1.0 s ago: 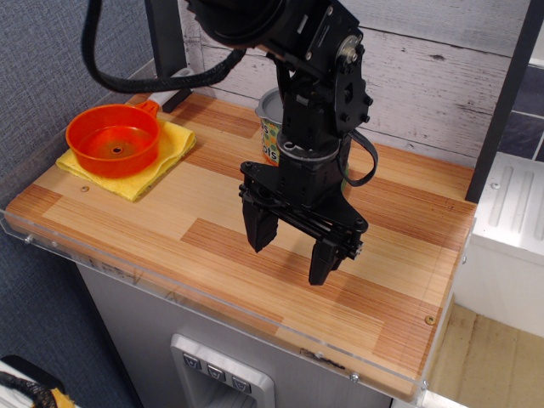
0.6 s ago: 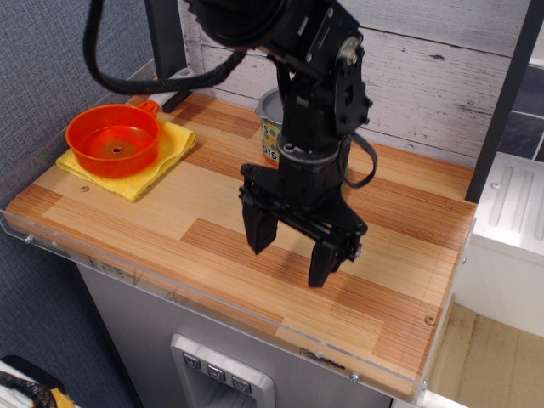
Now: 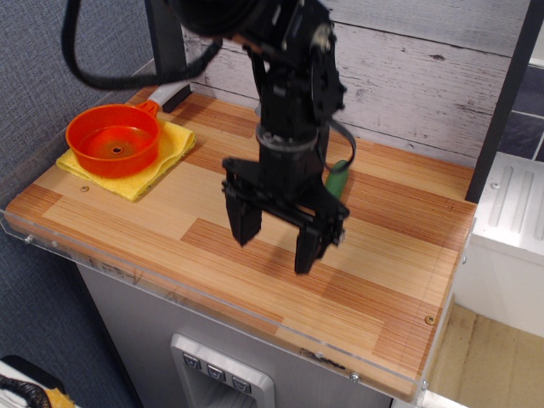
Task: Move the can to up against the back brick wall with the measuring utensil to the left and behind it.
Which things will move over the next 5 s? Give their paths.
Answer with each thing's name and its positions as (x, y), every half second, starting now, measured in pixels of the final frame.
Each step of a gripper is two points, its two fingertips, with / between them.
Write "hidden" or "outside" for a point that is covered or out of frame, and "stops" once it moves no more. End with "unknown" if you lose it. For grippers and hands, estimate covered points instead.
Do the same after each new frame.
dotted can with gray lid: (292, 127) (292, 127) (292, 127) (292, 127) (292, 127) (292, 127) (275, 119) (254, 110) (239, 103) stops
black robot gripper: (243, 244)/(302, 273) (209, 188)/(270, 205) (196, 139)/(260, 132) (247, 137)/(308, 127) (292, 143)/(347, 127) (297, 158)/(343, 133) (279, 158)/(323, 131) (256, 152)/(300, 126) (240, 147)/(282, 122) (246, 147)/(292, 125) (245, 145)/(301, 133)

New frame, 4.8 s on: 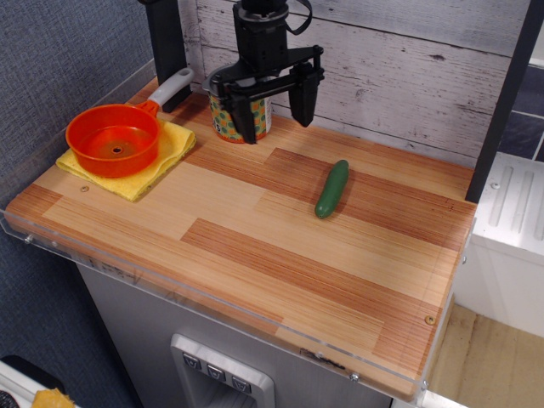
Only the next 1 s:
black robot gripper: (251, 143)/(305, 126) (238, 148)/(295, 143) (225, 153)/(285, 160)

